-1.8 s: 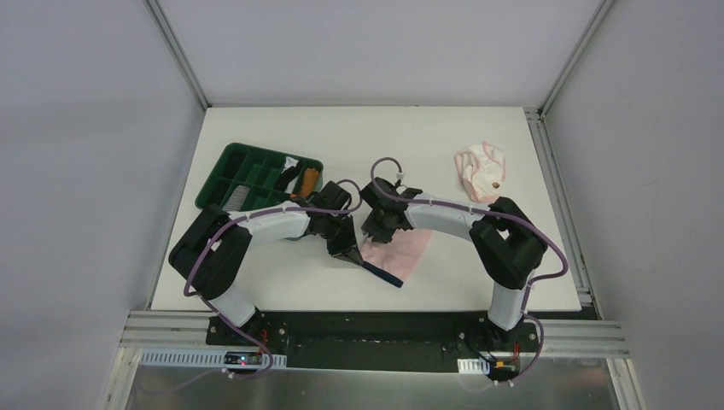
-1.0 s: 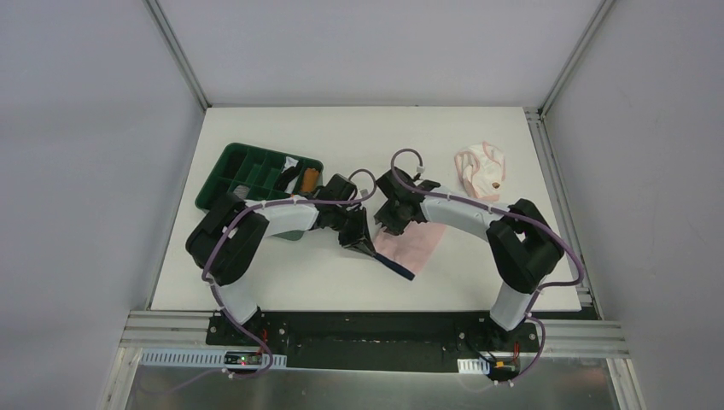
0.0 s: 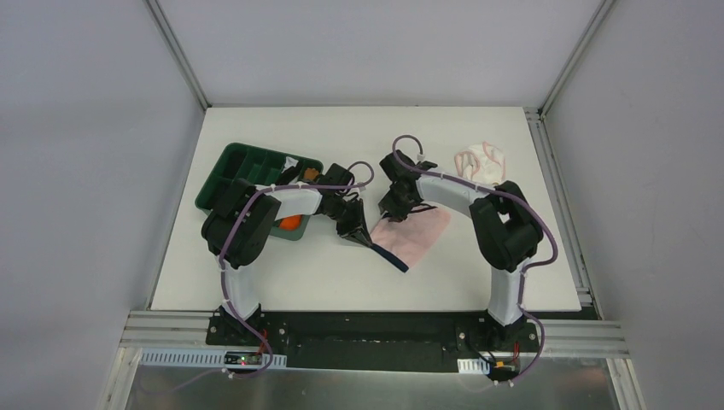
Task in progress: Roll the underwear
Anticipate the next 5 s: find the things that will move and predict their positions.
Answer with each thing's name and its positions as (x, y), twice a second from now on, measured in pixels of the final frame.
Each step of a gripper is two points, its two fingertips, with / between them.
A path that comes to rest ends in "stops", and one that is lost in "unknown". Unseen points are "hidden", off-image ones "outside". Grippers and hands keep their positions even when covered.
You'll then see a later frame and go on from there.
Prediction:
robot's right gripper: (384, 213)/(391, 219) (386, 214)/(387, 215) (389, 214)/(389, 214) (397, 210)/(397, 210) (407, 216)/(407, 216) (401, 210)/(405, 213) (404, 207)/(404, 207) (406, 223)/(406, 223) (381, 215)/(388, 221) (370, 211)/(380, 221) (371, 218)/(381, 227)

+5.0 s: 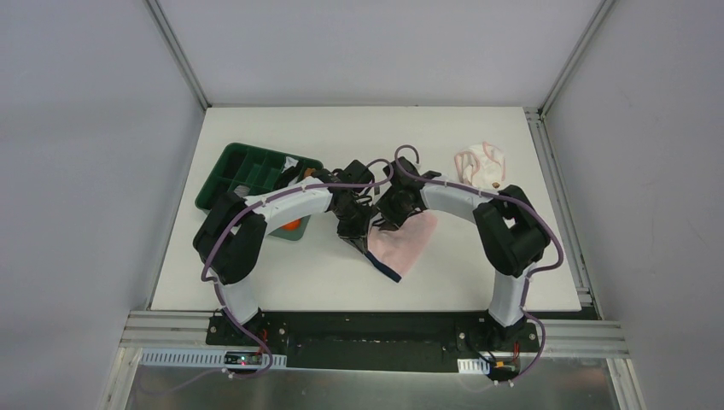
pink underwear with navy waistband: (400, 242) (397, 240) (400, 240) (403, 241) (407, 247) (411, 251) (417, 252) (422, 254) stops
robot's left gripper: (365, 250)/(366, 250) (363, 248)/(365, 248) (363, 248)/(364, 248) (371, 247)/(373, 247) (377, 251)/(378, 251) (384, 257)/(387, 258) (377, 255)/(395, 261) (373, 250)/(391, 254) (380, 253)/(408, 268) (394, 253)/(413, 271) (405, 257)/(408, 260)
robot's right gripper: (372, 219)/(381, 227) (374, 224)/(374, 224) (380, 218)/(380, 218) (388, 216)/(388, 216) (401, 225)/(401, 225) (412, 240)/(412, 240) (416, 242)/(416, 242) (422, 239)/(422, 239) stops

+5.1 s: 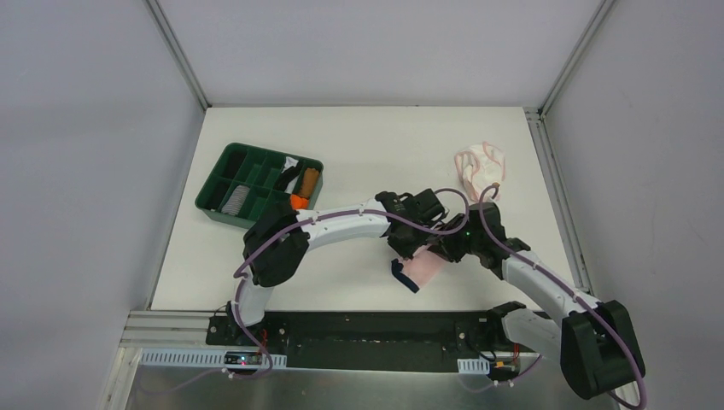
robot's left gripper: (407, 257)/(408, 258) (405, 256)/(406, 257) (408, 253)/(409, 254) (409, 261)/(410, 262) (417, 266)/(418, 267) (423, 265)/(424, 266) (416, 269)/(423, 275) (420, 272)/(430, 278) (421, 248)/(430, 250) (402, 241)/(411, 241) (402, 245)/(410, 245)
robot's right gripper: (423, 238)/(429, 246) (447, 246)/(451, 253) (439, 263)/(443, 270) (435, 263)/(436, 263) (434, 262)/(434, 263) (432, 262)/(433, 263) (432, 262)/(433, 263) (435, 258)/(440, 269) (436, 255)/(447, 278) (418, 264)/(433, 284) (424, 281)/(424, 281)

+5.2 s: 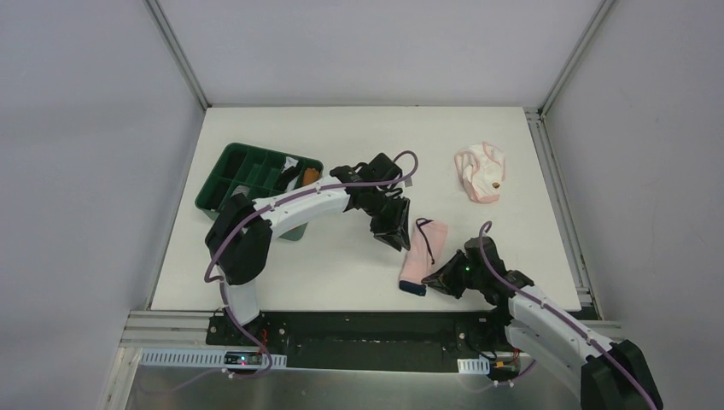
pink underwear with navy waistband: (423, 257) (424, 256) (425, 256) (425, 256) (424, 257) (423, 258) (422, 260) (421, 262) (415, 259) (403, 253) (401, 254)
robot's left gripper: (403, 248)/(410, 247) (420, 241)/(422, 240) (421, 241)/(422, 241) (418, 254)/(419, 254) (410, 277)/(411, 277) (409, 276)/(411, 276) (403, 273)/(404, 273) (388, 249)/(389, 248) (359, 234)/(361, 234) (320, 220)/(321, 220) (303, 216)/(304, 215)
robot's right gripper: (424, 281)/(424, 281) (423, 280)/(423, 280) (425, 280)/(425, 280) (435, 276)/(436, 277) (424, 283)/(424, 283) (429, 270)/(429, 270) (431, 261)/(431, 261) (435, 262)/(435, 262) (420, 290)/(420, 290) (378, 279)/(381, 280) (362, 261)/(373, 259)

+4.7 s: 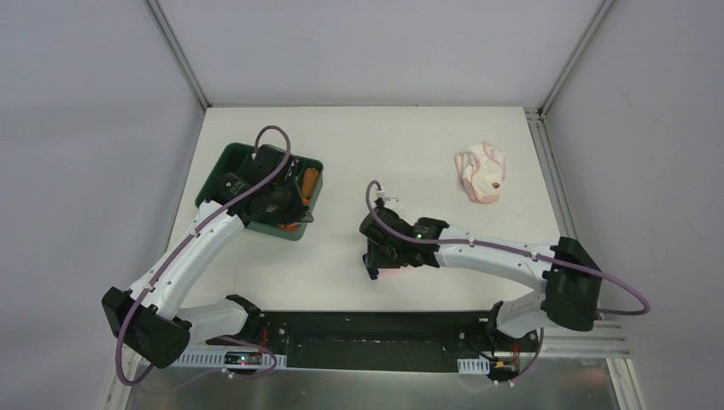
pink underwear with navy waistband: (403, 255) (400, 253) (398, 253) (396, 256) (394, 263) (397, 265) (402, 264) (402, 264) (402, 264) (398, 262) (389, 264)
robot's left gripper: (310, 218)/(312, 217) (302, 216)/(303, 215) (305, 225)/(306, 224) (320, 244)/(334, 234) (344, 265)/(363, 250) (352, 267)/(370, 253) (362, 275)/(372, 268) (368, 270)/(370, 269) (367, 269)/(369, 269) (365, 269)/(366, 268) (349, 272)/(350, 271)
robot's right gripper: (368, 262)/(378, 262) (366, 267)/(377, 264) (371, 272)/(374, 271) (373, 273)/(373, 273) (364, 280)/(364, 280) (371, 282)/(371, 282) (373, 281)/(373, 281) (365, 272)/(382, 274) (360, 274)/(376, 271) (368, 274)/(371, 273) (354, 276)/(354, 276)

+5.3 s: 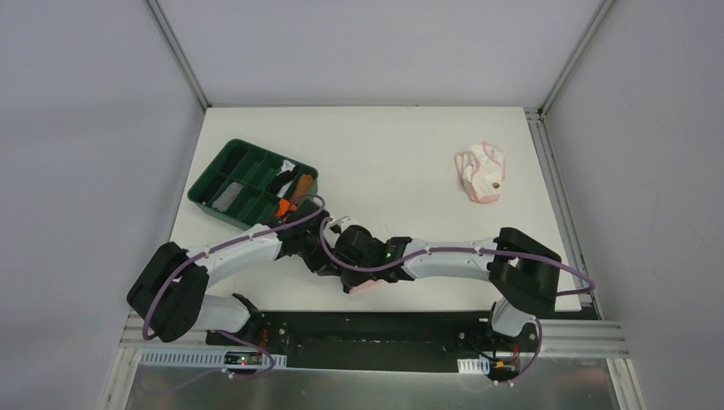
pink underwear with navy waistband: (381, 266) (385, 267) (391, 267) (404, 269) (408, 270) stops
robot's left gripper: (340, 272)/(344, 269) (339, 267)/(348, 260) (341, 266)/(348, 260) (344, 262)/(351, 257) (361, 262)/(367, 258) (373, 264)/(378, 262) (373, 268)/(378, 266) stops
robot's right gripper: (344, 278)/(344, 278) (356, 276)/(356, 276) (358, 269)/(358, 269) (372, 272)/(372, 272) (373, 271)/(373, 271) (374, 274)/(374, 274) (374, 274)/(379, 277) (376, 268)/(379, 269) (377, 277)/(377, 277) (385, 277)/(386, 278) (378, 277)/(382, 277)

